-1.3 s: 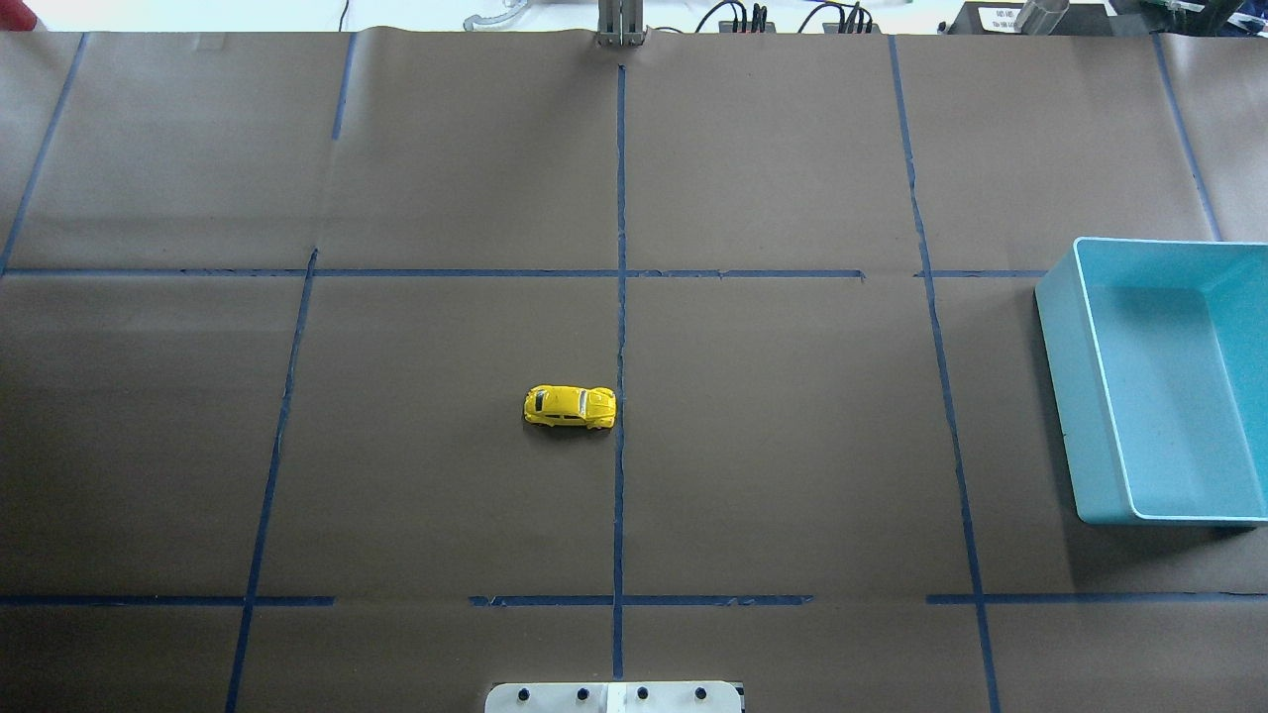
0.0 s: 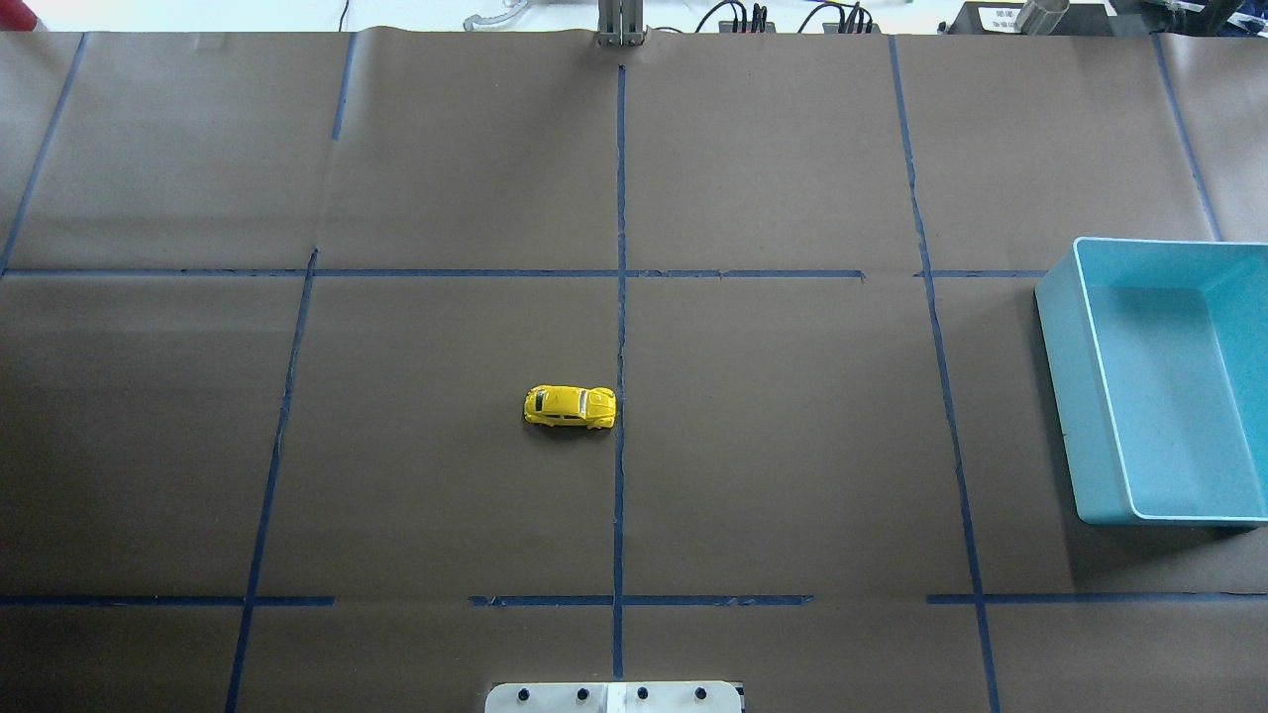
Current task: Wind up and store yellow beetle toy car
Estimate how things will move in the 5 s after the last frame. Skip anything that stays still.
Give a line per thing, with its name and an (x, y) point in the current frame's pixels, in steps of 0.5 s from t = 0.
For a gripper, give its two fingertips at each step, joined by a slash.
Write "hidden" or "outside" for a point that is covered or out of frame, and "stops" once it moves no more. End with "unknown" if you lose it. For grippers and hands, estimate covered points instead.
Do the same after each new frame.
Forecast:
robot's left gripper: outside outside outside (18, 215)/(72, 278) (230, 258)/(260, 334) (364, 353)/(366, 437) (446, 376)/(431, 458) (494, 365)/(483, 443) (534, 354)/(526, 428) (566, 353)/(559, 424) (580, 367)/(573, 437)

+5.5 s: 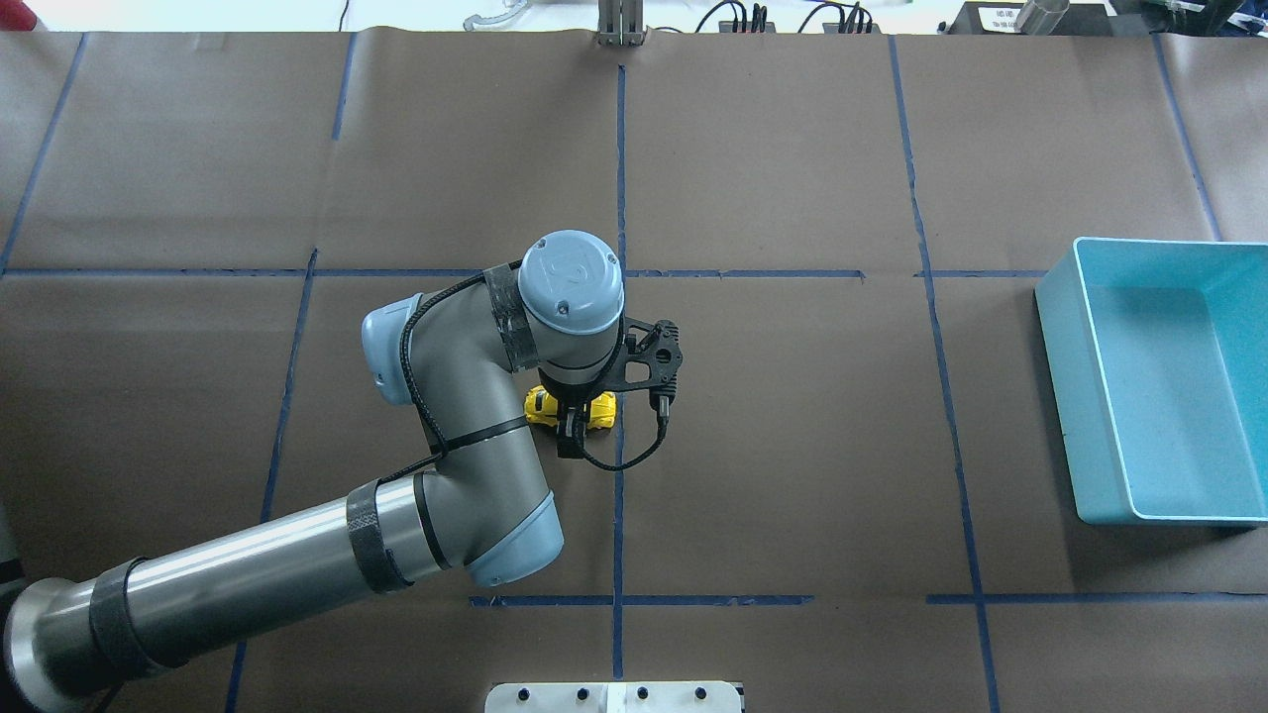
yellow beetle toy car: (571, 406) (571, 406) (571, 406) (570, 399) (569, 392) (576, 373) (587, 366) (579, 368) (556, 370) (507, 364) (438, 360)
robot's left gripper: (580, 371)/(573, 440) (590, 372)/(584, 441) (595, 382)/(589, 444) (593, 393)/(589, 430) (593, 377)/(589, 414) (600, 357)/(596, 395) (612, 348)/(609, 387) (605, 351)/(602, 390) (584, 356)/(581, 393) (534, 346)/(530, 383) (461, 345)/(455, 381)

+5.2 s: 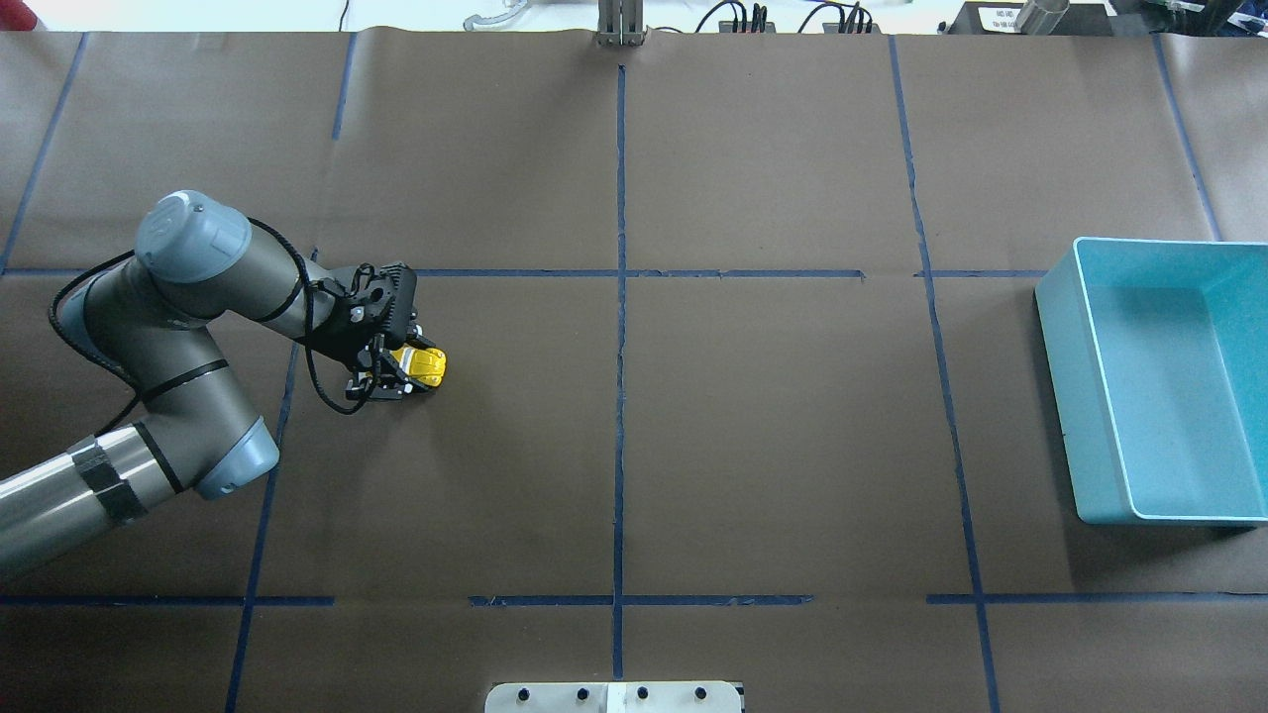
yellow beetle toy car: (402, 366) (379, 372) (654, 404) (799, 421) (943, 438) (995, 444) stops
robot's left gripper: (429, 353)/(423, 389) (366, 340)/(356, 400) (335, 315)/(326, 382) (256, 307)/(257, 371) (177, 297)/(192, 354) (38, 265)/(77, 313) outside outside outside outside outside
robot's right gripper: outside outside outside outside outside outside outside outside (1181, 312)/(1235, 273) (1025, 422)/(1048, 357) (990, 473)/(982, 397)

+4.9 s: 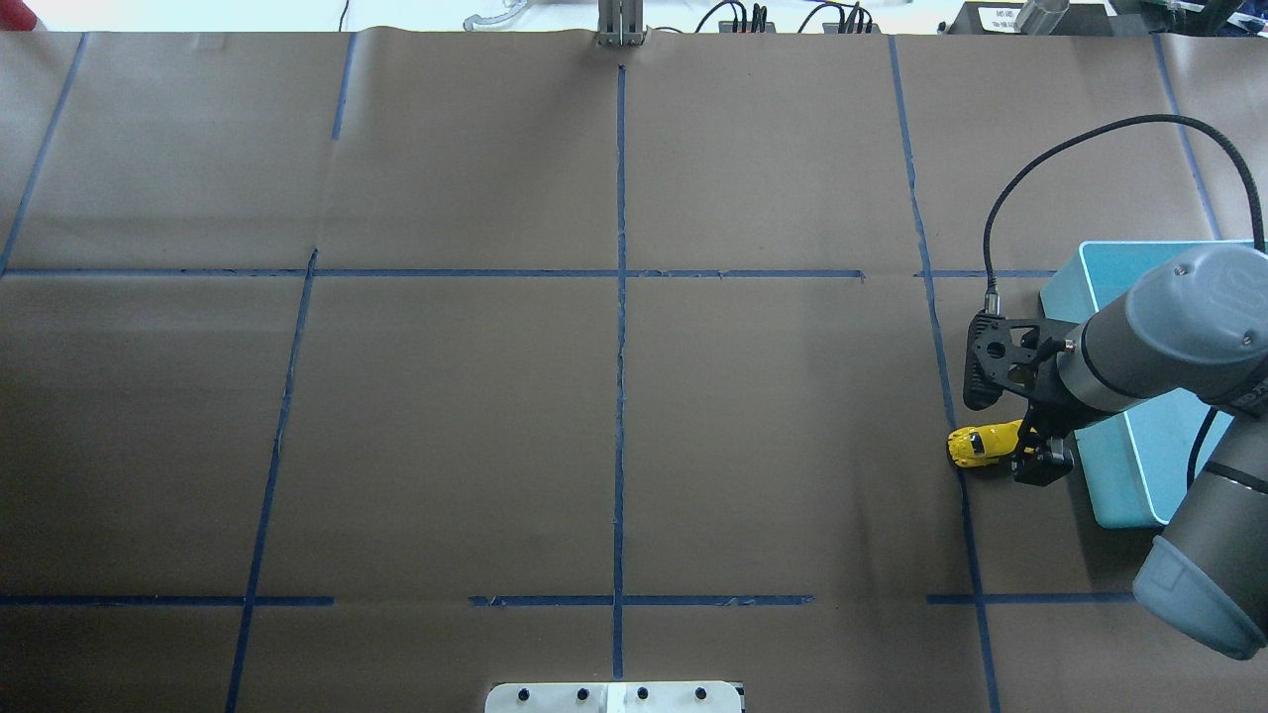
yellow beetle toy car: (995, 444) (995, 444) (995, 444) (995, 444) (1035, 413) (1116, 396) (1198, 379) (1211, 379) (1182, 390) (1170, 396) (1166, 399)
robot's right gripper: (992, 467)/(992, 392) (995, 476)/(971, 404) (993, 481)/(967, 411) (978, 475)/(956, 416) (993, 447)/(981, 411) (1085, 421)/(1074, 381) (1212, 401)/(1200, 365) (1168, 406)/(1160, 373) (1147, 417)/(1139, 384) (1137, 425)/(1128, 393) (1130, 433)/(1116, 379)

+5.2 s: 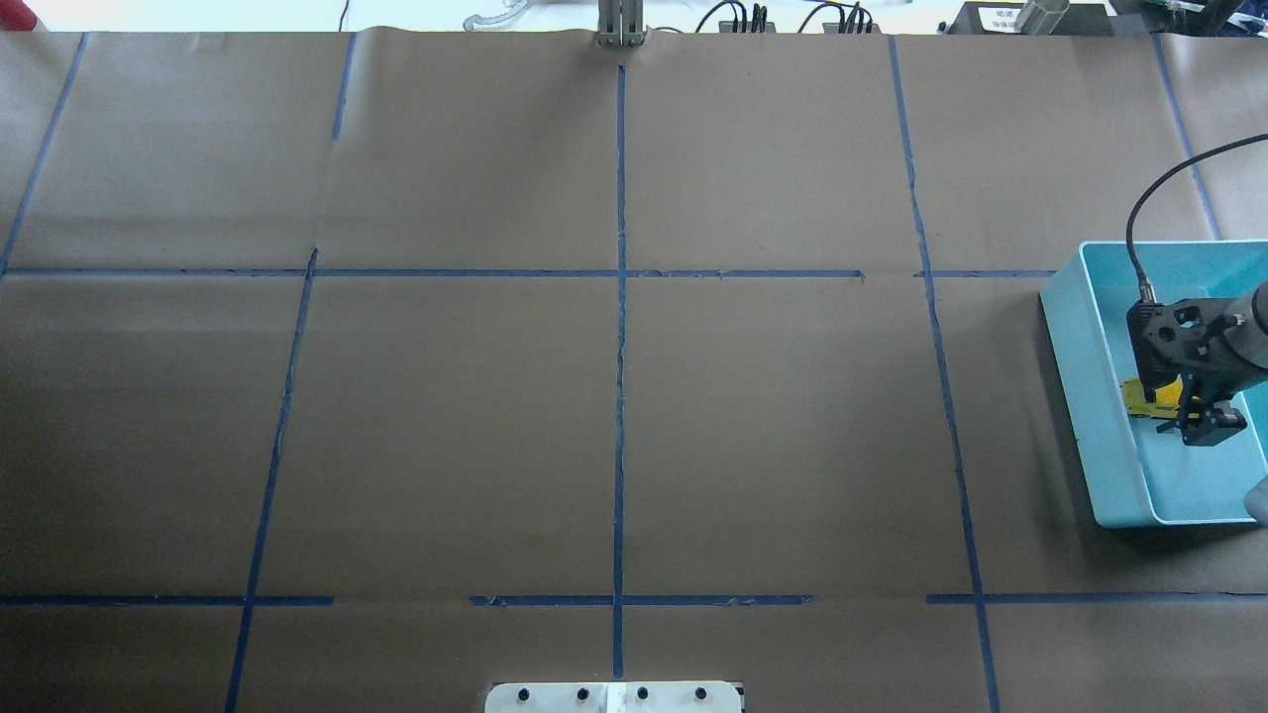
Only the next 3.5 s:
robot's right gripper: (1133, 434)/(1115, 368) (1218, 391)/(1211, 320) outside outside outside outside outside outside

